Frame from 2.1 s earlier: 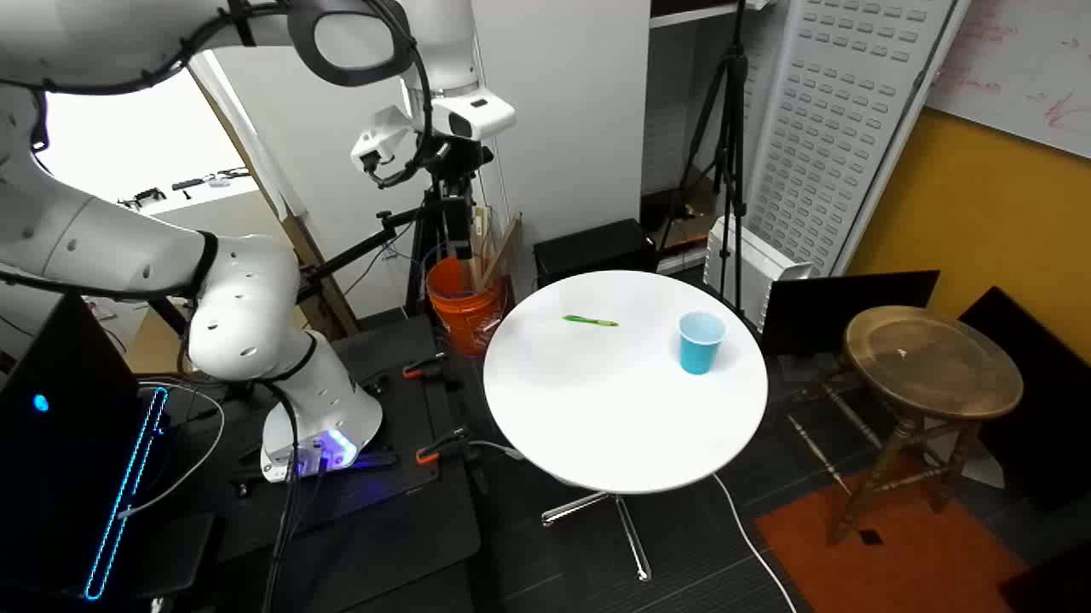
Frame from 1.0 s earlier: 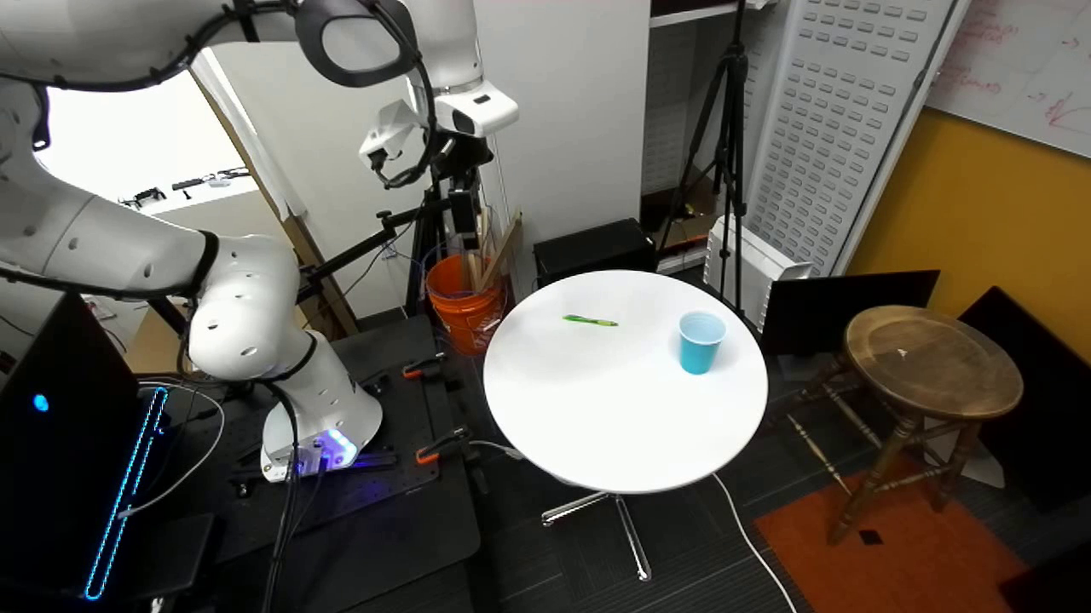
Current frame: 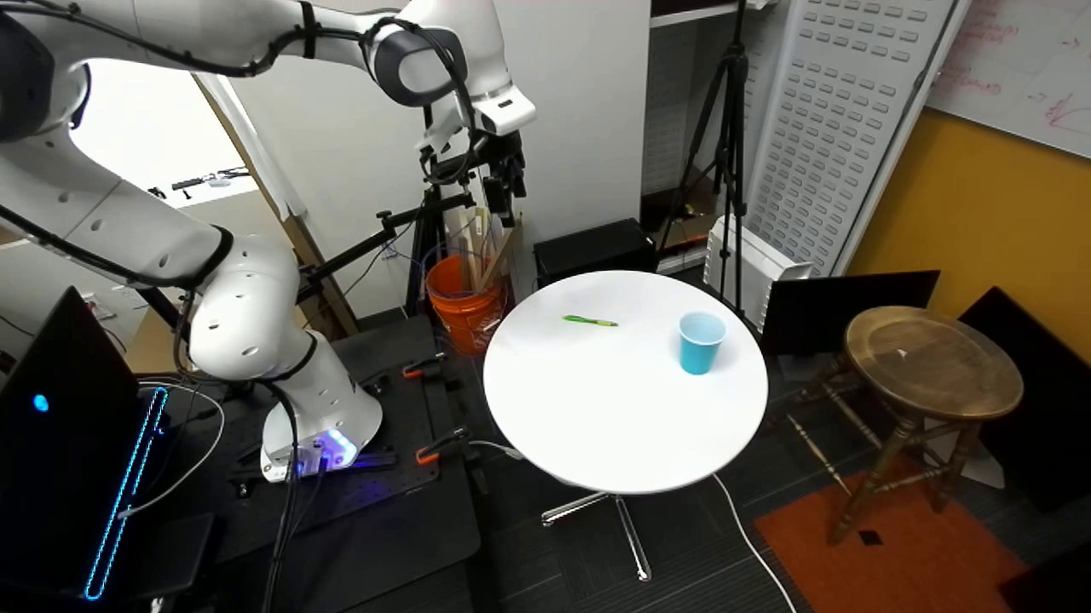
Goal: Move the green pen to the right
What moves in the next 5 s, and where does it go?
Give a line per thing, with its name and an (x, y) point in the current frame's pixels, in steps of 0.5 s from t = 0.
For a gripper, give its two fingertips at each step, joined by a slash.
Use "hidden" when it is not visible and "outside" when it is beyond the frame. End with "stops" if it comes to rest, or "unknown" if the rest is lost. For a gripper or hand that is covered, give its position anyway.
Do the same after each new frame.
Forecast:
gripper: (512, 225)/(521, 197) (525, 236)/(532, 209) (525, 238)/(533, 211) (546, 252)/(553, 223) (549, 273)/(556, 245) (561, 291)/(568, 264) (586, 305)/(593, 278) (593, 318)/(600, 292) (602, 326)/(609, 300) (606, 330)/(613, 304) (608, 330)/(612, 315)

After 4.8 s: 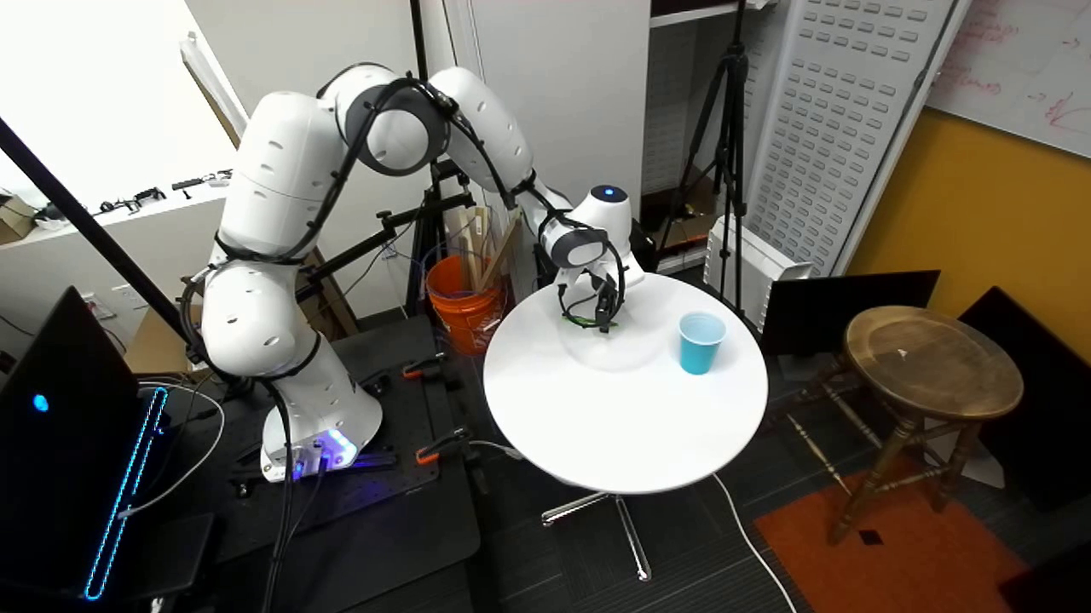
green pen: (590, 320) (591, 319) (588, 314) (585, 309) (585, 321) (598, 351) (612, 363) (617, 371) (618, 380) stops
gripper: (606, 331)/(612, 310) (611, 325)/(613, 319) (612, 322)/(612, 319) (604, 311)/(606, 308) (602, 332)/(605, 328) (607, 368)/(611, 365) (618, 378)/(623, 375) (625, 393)/(630, 391) (617, 397)/(640, 388) (606, 375)/(646, 356) (590, 330)/(622, 301)

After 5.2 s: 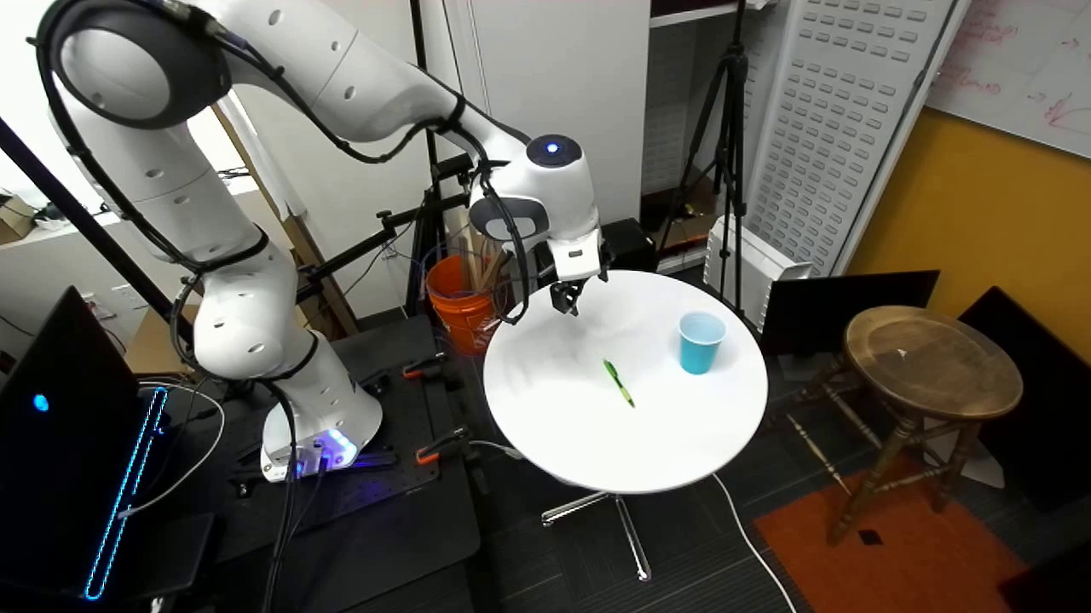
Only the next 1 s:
gripper: (576, 314)/(603, 282) (539, 299)/(554, 264) (516, 310)/(521, 279)

